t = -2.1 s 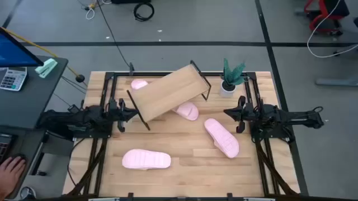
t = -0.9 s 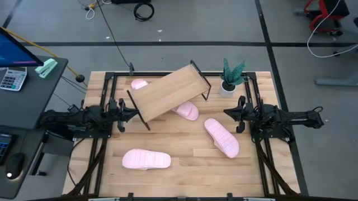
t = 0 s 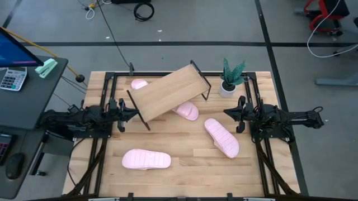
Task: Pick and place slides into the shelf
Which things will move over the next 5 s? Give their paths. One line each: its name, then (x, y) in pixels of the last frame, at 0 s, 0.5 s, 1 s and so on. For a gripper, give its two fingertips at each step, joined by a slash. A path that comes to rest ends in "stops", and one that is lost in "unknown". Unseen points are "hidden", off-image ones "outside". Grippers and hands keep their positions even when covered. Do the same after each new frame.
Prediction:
robot's left gripper: (139, 111)/(139, 112) (139, 111)/(139, 112) (139, 111)/(139, 112) (139, 111)/(139, 112) (139, 110)/(139, 111) (139, 110)/(139, 111) (138, 108)/(138, 108) (137, 105)/(137, 107) (134, 101)/(134, 104) (127, 94)/(126, 100) (136, 99)/(136, 105)
robot's right gripper: (223, 111)/(223, 111) (223, 111)/(223, 111) (223, 111)/(223, 111) (223, 111)/(223, 111) (223, 111)/(223, 111) (223, 111)/(223, 110) (228, 105)/(228, 105) (219, 117)/(219, 115) (234, 131)/(235, 129) (242, 138)/(243, 136) (243, 148)/(245, 146)

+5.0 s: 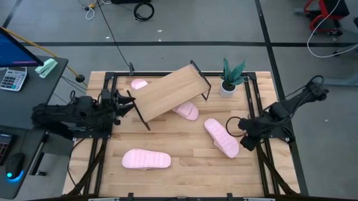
pink slide sandal: (222, 138) (222, 138) (222, 138) (222, 138) (222, 138) (222, 138) (221, 134) (220, 129) stops
robot's left gripper: (136, 99)/(136, 105) (138, 99)/(138, 104) (138, 98)/(138, 104) (137, 97)/(138, 102) (142, 99)/(143, 104) stops
robot's right gripper: (243, 148)/(245, 146) (246, 161)/(247, 159) (248, 178)/(245, 171) (245, 162)/(241, 152) (239, 155)/(235, 147) (236, 158)/(232, 150) (231, 157)/(229, 148) (230, 145)/(230, 137) (234, 141)/(237, 134) (227, 150)/(228, 143) (226, 153)/(228, 147)

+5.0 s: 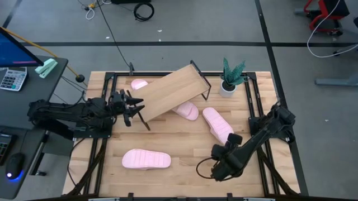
robot's left gripper: (144, 100)/(145, 106) (144, 103)/(145, 109) (143, 105)/(145, 111) stops
robot's right gripper: (226, 153)/(228, 147) (222, 155)/(224, 149) (213, 160)/(216, 155) (215, 164)/(220, 154) (214, 161)/(220, 147) (214, 158)/(220, 145) (214, 159)/(222, 147) (210, 157)/(217, 146) (219, 149)/(225, 137) (222, 149)/(229, 136) (228, 144)/(233, 133)

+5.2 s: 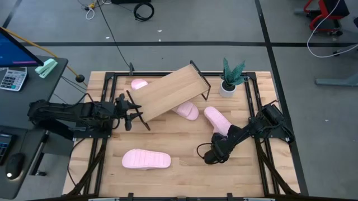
pink slide sandal: (220, 126) (215, 137) (223, 141) (224, 106) (206, 93) (187, 81) (167, 91) (157, 99) (155, 103) (153, 104) (151, 106)
robot's left gripper: (141, 107)/(143, 113) (141, 107)/(143, 113) (141, 107)/(143, 112) (143, 105)/(145, 110) (141, 99)/(140, 104) (136, 96)/(134, 102) (134, 94)/(133, 101) (132, 93)/(131, 100) stops
robot's right gripper: (230, 142)/(233, 135) (231, 147)/(232, 145) (242, 154)/(244, 153) (231, 128)/(232, 128) (216, 118)/(217, 118) (197, 102)/(198, 101) (176, 108)/(177, 108) (166, 115)/(167, 115) (163, 119)/(165, 119) (162, 118)/(163, 118) (157, 121)/(158, 122)

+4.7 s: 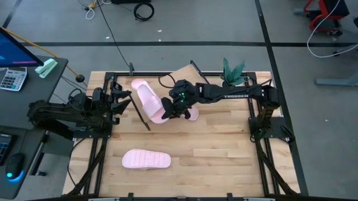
robot's left gripper: (131, 92)/(131, 100) (132, 92)/(131, 100) (132, 93)/(131, 100) (132, 93)/(132, 100) (133, 93)/(132, 101) (133, 93)/(132, 101) (133, 93)/(132, 101) (134, 94)/(133, 101) (135, 95)/(135, 102) (143, 108)/(141, 114) (137, 142)/(135, 143)
robot's right gripper: (161, 118)/(162, 119) (158, 121)/(159, 122) (158, 124)/(159, 124) (159, 122)/(162, 123) (157, 123)/(163, 125) (156, 123)/(163, 125) (156, 123)/(163, 125) (161, 122)/(170, 124) (189, 117)/(198, 115) (213, 120)/(222, 115) (216, 134)/(223, 127)

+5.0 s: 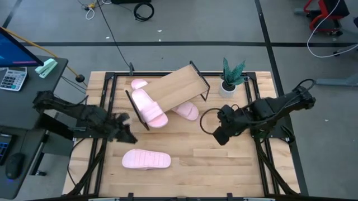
pink slide sandal: (146, 160) (146, 160) (146, 160) (146, 160) (146, 160) (145, 164) (140, 167) (141, 152) (150, 108) (164, 94) (167, 96)
robot's left gripper: (137, 142)/(135, 143) (122, 147)/(125, 149) (123, 145)/(126, 147) (122, 148)/(126, 151) (125, 155)/(130, 160) (132, 167)/(136, 172) (134, 175)/(134, 176) (121, 157)/(121, 157) (139, 119)/(140, 120) (155, 105)/(156, 106) (156, 106)/(157, 108)
robot's right gripper: (216, 134)/(223, 127) (217, 147)/(223, 137) (208, 158)/(215, 149) (206, 157)/(212, 148) (204, 157)/(211, 148) (204, 156)/(211, 148) (204, 154)/(210, 146) (205, 156)/(211, 148) (203, 156)/(208, 148) (199, 155)/(203, 145) (192, 120)/(194, 108)

